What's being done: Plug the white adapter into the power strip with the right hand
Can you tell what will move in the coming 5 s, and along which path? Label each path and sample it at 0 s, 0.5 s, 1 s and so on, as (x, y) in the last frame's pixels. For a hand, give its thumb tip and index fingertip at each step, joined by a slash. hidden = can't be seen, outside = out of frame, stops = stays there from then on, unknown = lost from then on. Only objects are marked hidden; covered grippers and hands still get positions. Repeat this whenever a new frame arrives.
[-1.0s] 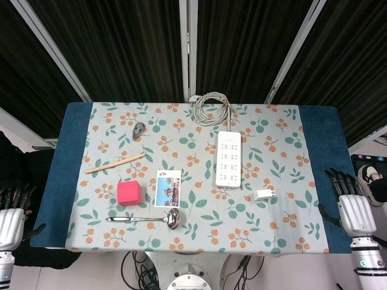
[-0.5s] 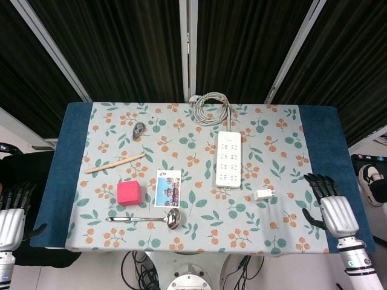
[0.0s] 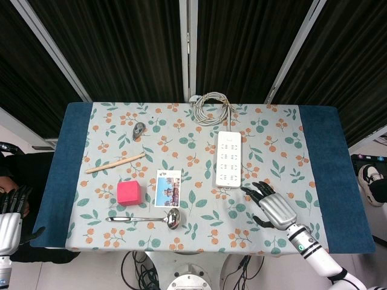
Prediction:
white plug adapter: hidden hidden (277, 192) (278, 190) (278, 190) (278, 190) (274, 183) (254, 167) (239, 154) (233, 150) (232, 152)
right robot hand: (253, 217)/(241, 188) (261, 216)/(250, 186) (276, 212)/(268, 181) (281, 205)/(272, 176) (280, 199)/(270, 182) (280, 197)/(271, 183) (273, 188)/(268, 176) (253, 172)/(251, 161) (237, 159)/(237, 148) (231, 155)/(230, 144) (231, 156)/(230, 146)

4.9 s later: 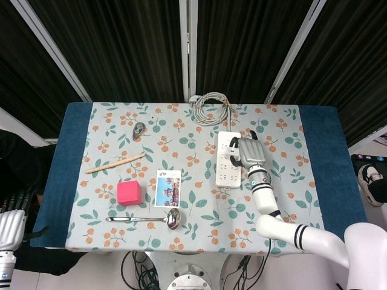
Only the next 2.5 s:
right robot hand: (231, 156)/(230, 146) (230, 156)/(229, 146) (229, 157)/(228, 146) (231, 158)/(231, 147) (235, 158)/(233, 140) (263, 166)/(261, 138)

